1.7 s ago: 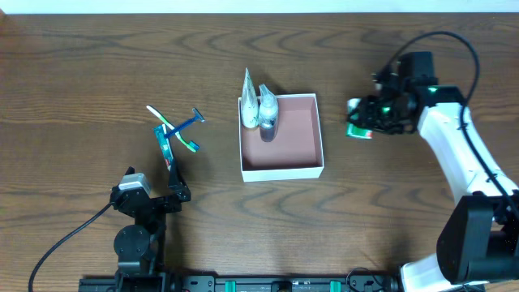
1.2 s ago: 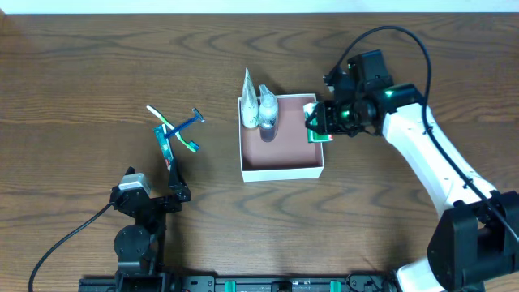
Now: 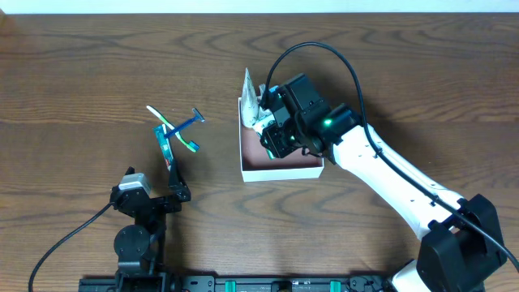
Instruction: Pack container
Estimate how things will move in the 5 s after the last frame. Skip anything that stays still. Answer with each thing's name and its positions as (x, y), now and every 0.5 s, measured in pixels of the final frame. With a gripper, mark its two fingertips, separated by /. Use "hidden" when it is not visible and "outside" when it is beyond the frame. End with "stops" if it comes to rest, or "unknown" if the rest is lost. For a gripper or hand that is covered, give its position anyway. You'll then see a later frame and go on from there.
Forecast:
green and white soap box: (269, 138) (258, 147) (257, 147) (259, 148) (261, 150) (262, 150) (262, 148) hidden hidden hidden hidden
robot's right gripper: (264, 142)/(277, 134) (247, 150)/(262, 147) (247, 148)/(263, 147) (249, 147)/(265, 146) (254, 152)/(270, 152) (253, 151)/(269, 151) (250, 150)/(266, 150) (248, 151)/(265, 150) (254, 153)/(270, 153) stops

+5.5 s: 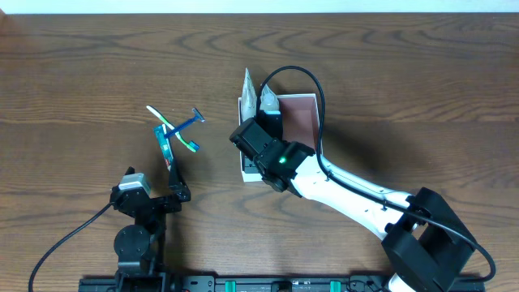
teal toothpaste tube: (165, 149) (165, 149) (165, 149) (165, 149) (165, 149) (165, 149) (165, 149) (165, 149) (165, 149) (166, 152) (164, 122)
robot's left gripper: (133, 167)/(174, 159) (133, 167)/(174, 159) (133, 167)/(173, 159) (133, 167)/(173, 159) (139, 173)/(180, 165) (135, 143)/(177, 133) (144, 157)/(182, 147) (154, 154)/(177, 147) (163, 155)/(175, 151) (167, 154)/(170, 154) (164, 124)/(166, 123)
robot's right gripper: (251, 152)/(270, 152) (255, 148)/(278, 147) (359, 109)/(404, 128) (468, 108)/(493, 150) (462, 119)/(484, 160) stops

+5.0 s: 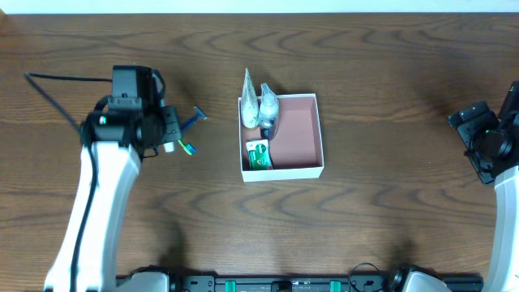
teal toothpaste tube: (164, 122) (259, 102) hidden hidden hidden hidden hidden (308, 140) stops
robot's left gripper: (164, 124)/(166, 123) (251, 120)/(253, 120) (299, 118)/(301, 118) (308, 131)/(309, 131) (308, 132)/(309, 132) (306, 138)/(307, 138) (306, 138)/(308, 138) (306, 137)/(311, 137) (307, 134)/(312, 135) (289, 126)/(296, 128) (167, 113)/(189, 108)

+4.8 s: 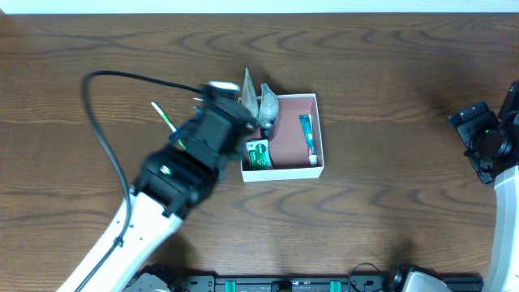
blue razor: (188, 123) (188, 123) (188, 123) hidden hidden hidden hidden (191, 129) (223, 111) (255, 93) hidden
robot's left gripper: (211, 118)/(233, 120) (159, 114)/(184, 109) (171, 122)/(194, 124) (172, 113)/(196, 118) (179, 112)/(201, 119) (182, 119)/(204, 126) (188, 124)/(198, 128) (192, 127)/(193, 127) (187, 92)/(189, 92) (273, 97)/(275, 98) (315, 112)/(317, 113)

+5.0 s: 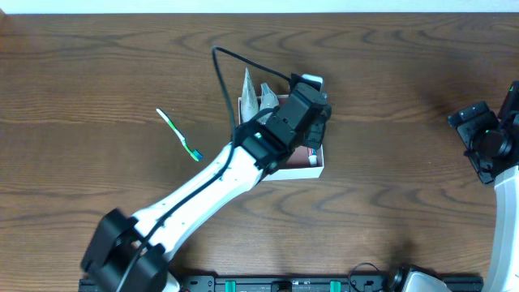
robot's left gripper: (315, 112)/(317, 113) (298, 117)/(299, 117) (296, 121)/(297, 121) (293, 123)/(295, 124) (289, 130)/(293, 131) (284, 128)/(298, 133) (288, 107)/(306, 111) (253, 98)/(276, 102) (172, 94)/(194, 87) (174, 122)/(194, 114) (168, 127)/(187, 118)

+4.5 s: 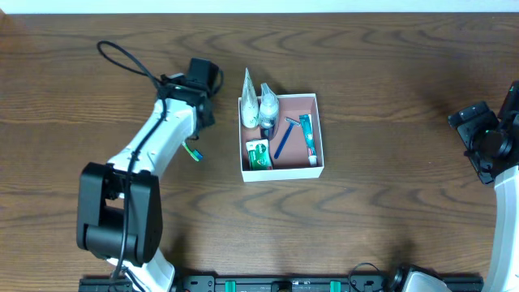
green and white toothbrush: (179, 135) (179, 135) (179, 135) (179, 135) (175, 129) (171, 122) (216, 107) (265, 109) (295, 117) (306, 124) (304, 128)
robot's left gripper: (174, 122)/(194, 114) (168, 127)/(187, 118) (172, 138)/(191, 131) (181, 137)/(186, 135) (183, 137)/(184, 136) (175, 123)/(176, 122) (220, 112)/(221, 112) (291, 124)/(292, 125) (307, 128)/(308, 129) (304, 135)/(305, 135) (302, 139)/(303, 139)

